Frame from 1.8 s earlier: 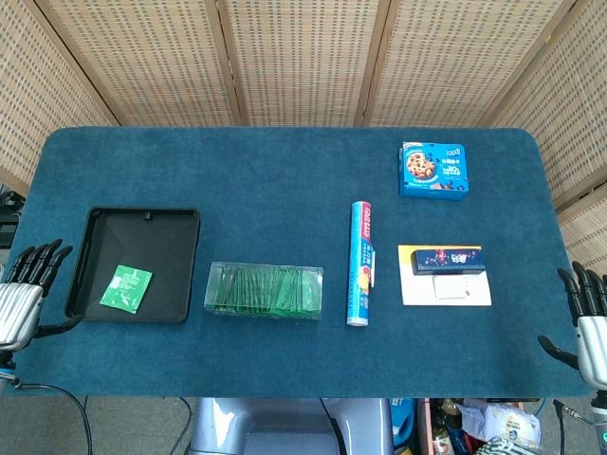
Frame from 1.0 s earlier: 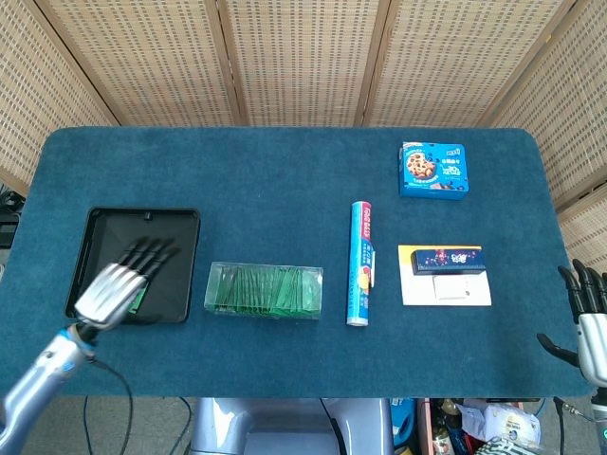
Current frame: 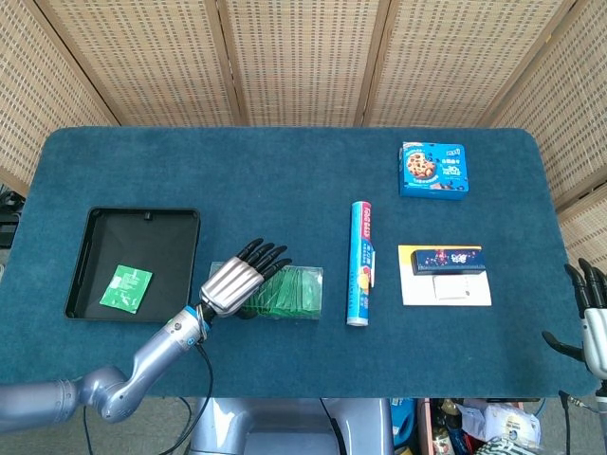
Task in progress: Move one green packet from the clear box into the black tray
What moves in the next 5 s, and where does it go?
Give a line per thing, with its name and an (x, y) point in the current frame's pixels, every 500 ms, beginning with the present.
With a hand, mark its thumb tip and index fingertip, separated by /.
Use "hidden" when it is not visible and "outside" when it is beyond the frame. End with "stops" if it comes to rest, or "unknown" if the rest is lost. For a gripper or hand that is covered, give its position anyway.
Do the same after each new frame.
clear hinged box lid: (265, 286) (265, 283) (266, 277) (266, 271) (267, 262) (267, 254) (267, 253) (265, 253) (265, 245) stops
left robot hand: (257, 314)/(291, 261) (259, 306)/(287, 258) (256, 293)/(280, 250) (252, 279)/(271, 239) (248, 261)/(263, 226) (245, 249)/(257, 222) (240, 250)/(250, 236) (235, 253)/(241, 245) (230, 244)/(243, 211) (227, 235)/(244, 198) (244, 257)/(257, 239)

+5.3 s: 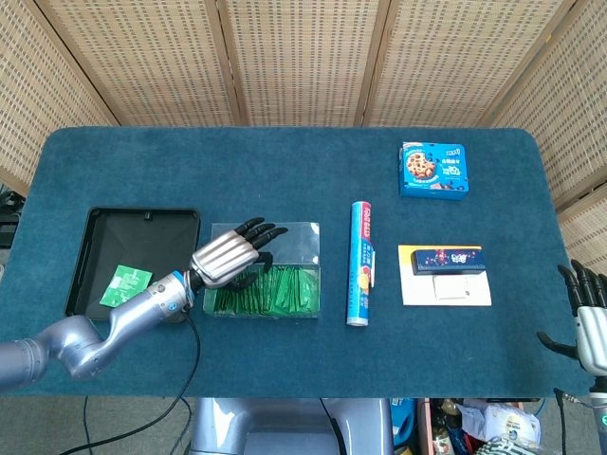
green packet: (306, 291) (306, 291) (306, 291) (306, 291) (306, 291) (306, 291) (306, 291) (306, 291) (307, 291) (307, 288) (306, 274)
left robot hand: (257, 274)/(267, 270) (281, 291)/(290, 286) (293, 299)/(303, 291) (294, 300)/(305, 291) (294, 301)/(304, 292) (297, 301)/(306, 293) (299, 301)/(307, 294) (301, 300)/(307, 295) (303, 300)/(307, 294) (304, 295)/(308, 290) (297, 277)/(301, 272)
right robot hand: (539, 334)/(559, 266) (542, 333)/(565, 265) (545, 332)/(569, 264) stops

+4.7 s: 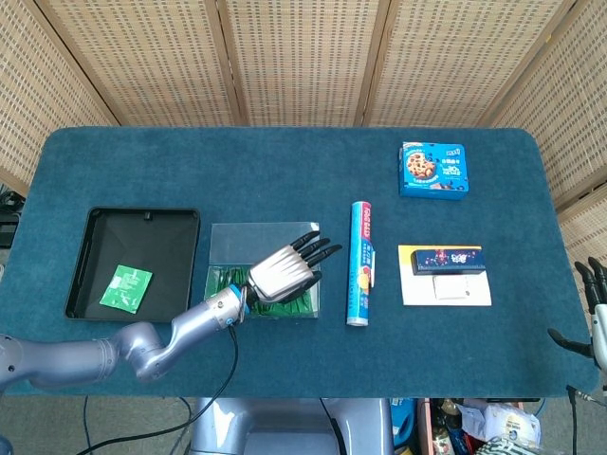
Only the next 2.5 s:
green packet: (307, 285) (304, 264) (211, 253) (131, 249) (149, 263) (149, 263)
left robot hand: (304, 290)/(308, 285) (291, 265)/(295, 261) (200, 254)/(202, 249) (122, 249)/(123, 243) (111, 251)/(116, 191) (66, 282)/(46, 221)
right robot hand: (549, 331)/(576, 263) (545, 332)/(571, 264) (540, 334)/(563, 265) (533, 336)/(554, 266) stops

